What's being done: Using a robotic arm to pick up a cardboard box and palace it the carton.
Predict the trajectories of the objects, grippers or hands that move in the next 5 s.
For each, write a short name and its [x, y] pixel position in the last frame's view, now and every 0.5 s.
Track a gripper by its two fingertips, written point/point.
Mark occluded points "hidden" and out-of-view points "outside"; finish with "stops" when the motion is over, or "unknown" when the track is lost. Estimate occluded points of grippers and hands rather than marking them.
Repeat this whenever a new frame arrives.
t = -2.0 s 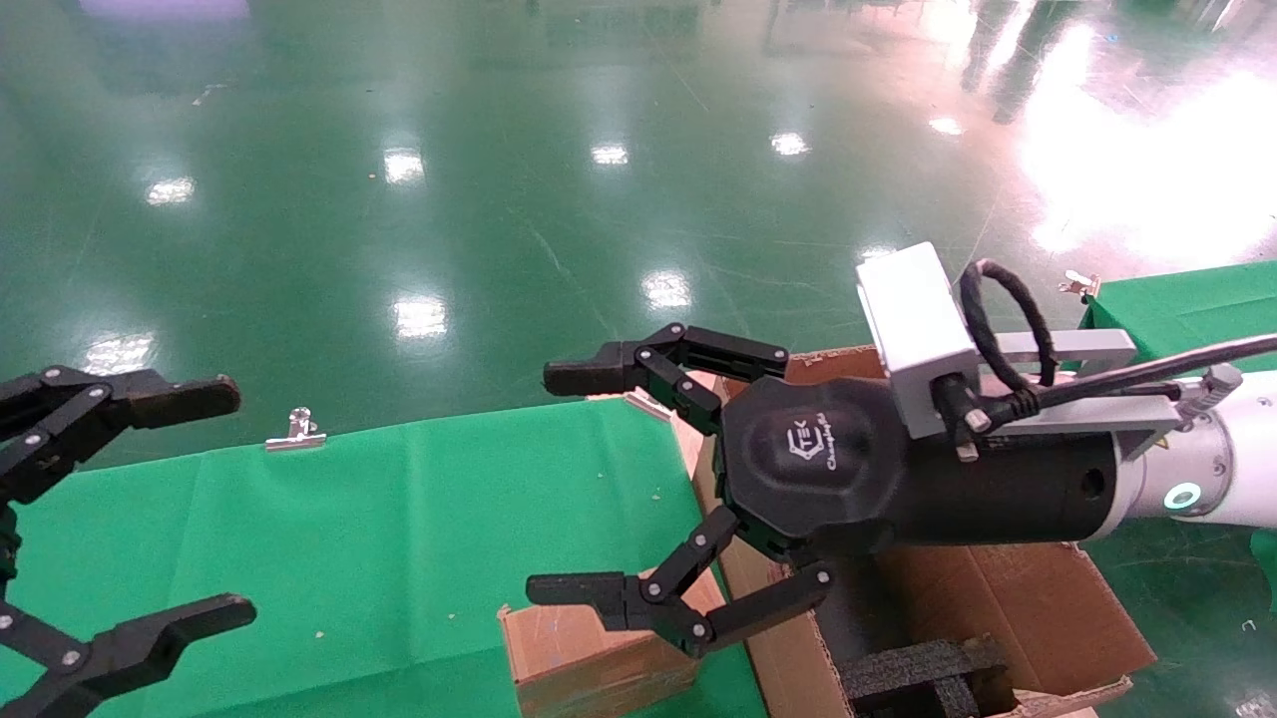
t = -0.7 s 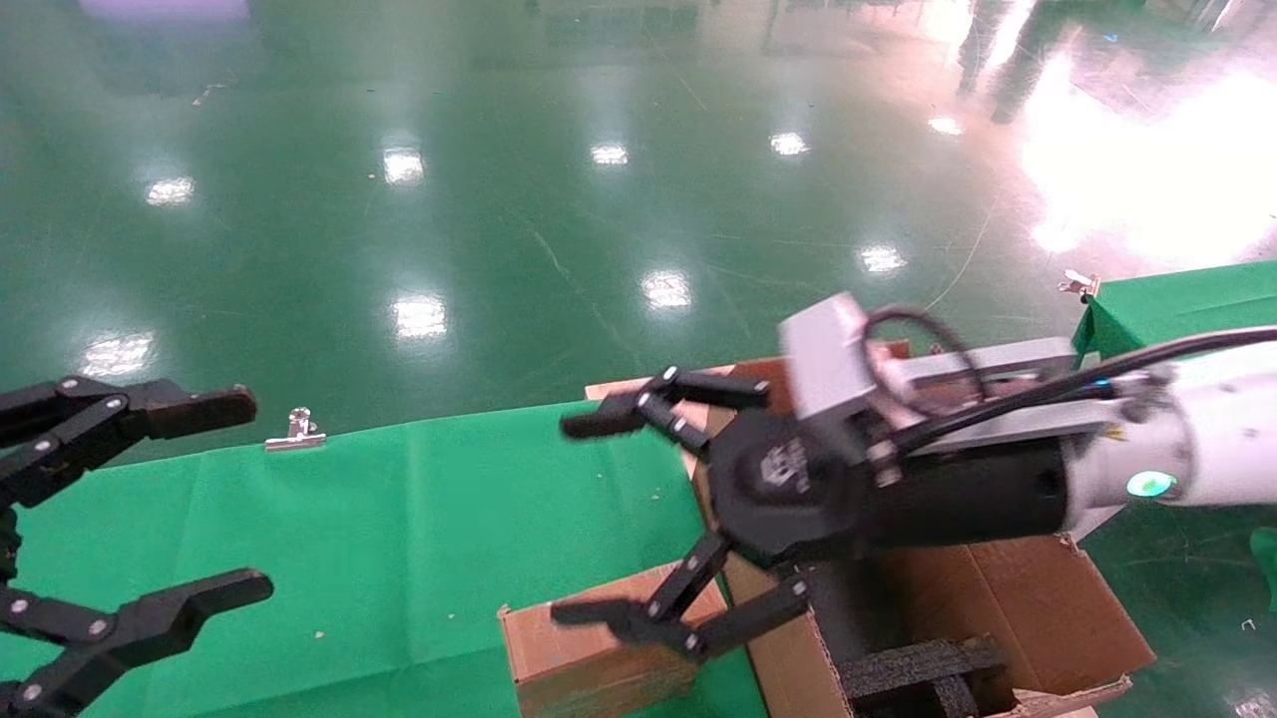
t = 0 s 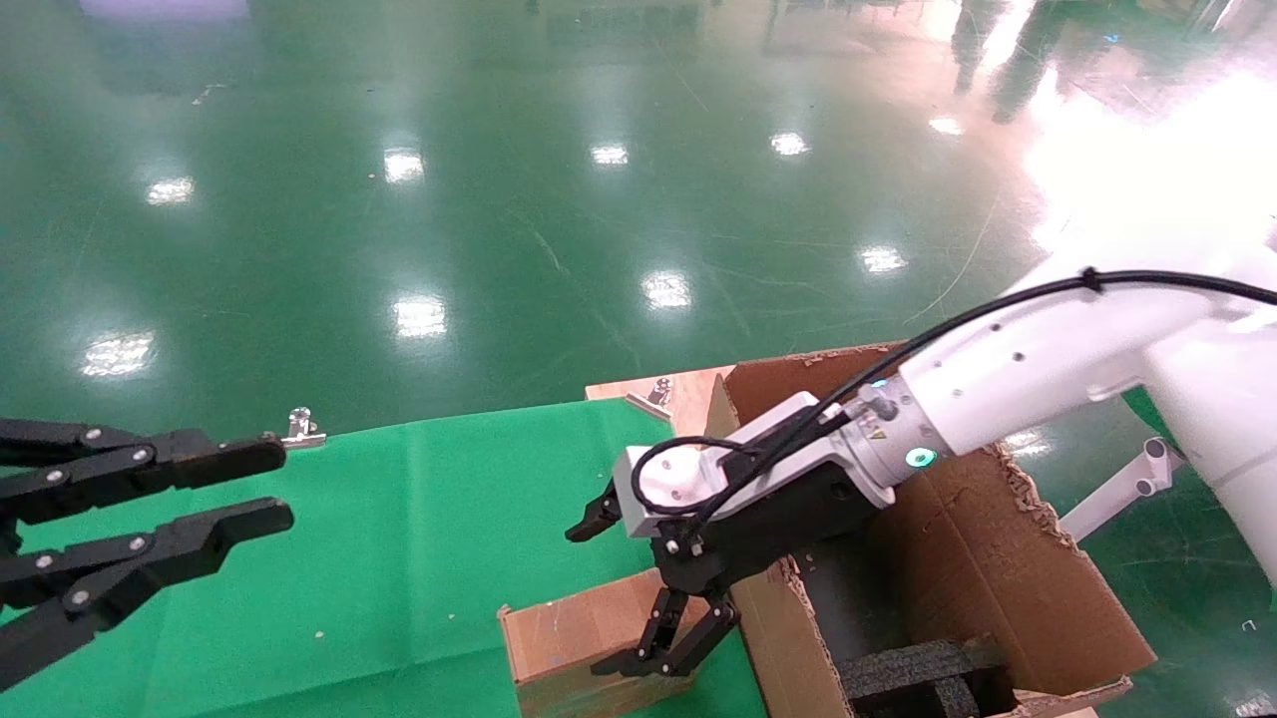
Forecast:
small brown cardboard box: [605, 648] [605, 648] [605, 648] [605, 648] [607, 646] [607, 636] [617, 470] [751, 387] [944, 429] [990, 451] [984, 457]
robot's left gripper: [123, 560]/[119, 494] [126, 532]/[126, 517] [126, 532]/[125, 516] [122, 559]/[119, 494] [100, 610]/[94, 461] [74, 646]/[69, 443] stops
robot's right gripper: [602, 658]/[580, 553] [641, 657]/[603, 566] [653, 656]/[609, 570] [646, 655]/[607, 578] [632, 644]/[609, 597] [618, 591]/[608, 567] [642, 445]/[633, 421] [790, 370]/[785, 349] [973, 408]/[971, 391] [1008, 435]/[1013, 423] [990, 431]/[997, 423]

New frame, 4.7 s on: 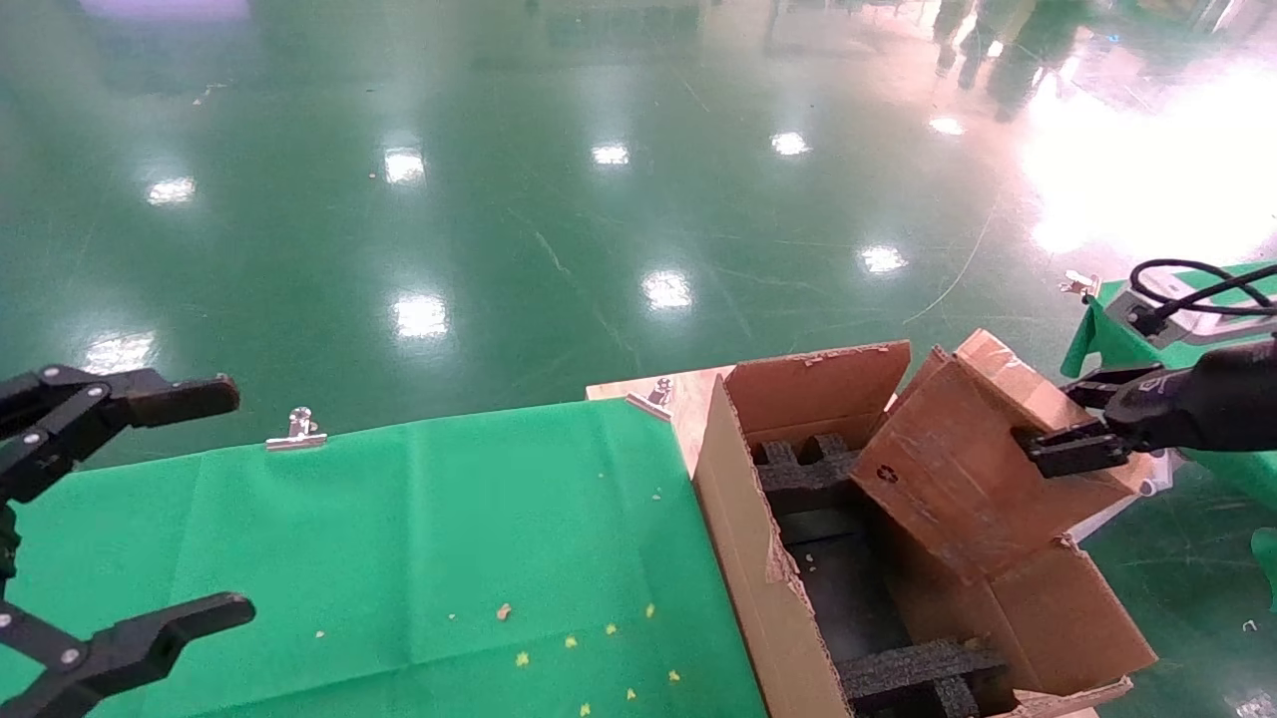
small brown cardboard box: [994, 455] [978, 458] [970, 474] [977, 494] [983, 484] [980, 485] [970, 507] [955, 524] [946, 537] [944, 547] [943, 552]
robot's right gripper: [998, 431]/[1005, 422] [989, 432]/[996, 424] [997, 441]/[1006, 435] [979, 471]/[988, 468] [999, 453]/[1010, 451] [993, 459]/[1005, 457] [978, 481]/[990, 478] [955, 497]/[966, 494] [939, 519]/[949, 516] [936, 535]/[946, 532] [933, 542]/[943, 539]

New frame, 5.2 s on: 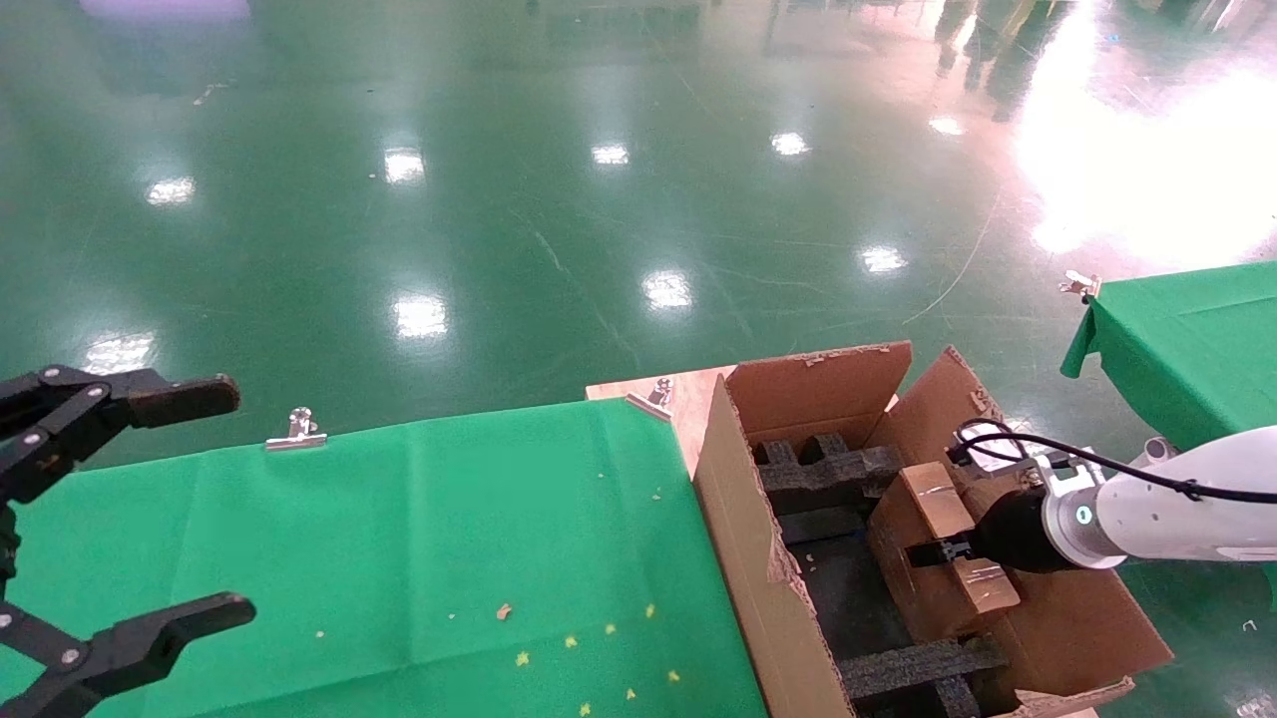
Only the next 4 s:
small brown cardboard box: [942, 552] [938, 556] [906, 571] stops
robot's right gripper: [932, 543]/[943, 539] [928, 543]/[950, 536] [919, 512]/[962, 498] [858, 400]/[915, 375] [784, 357]/[841, 321] [736, 375]/[789, 332] [643, 416]/[689, 356] [569, 463]/[605, 376] [535, 517]/[558, 388]

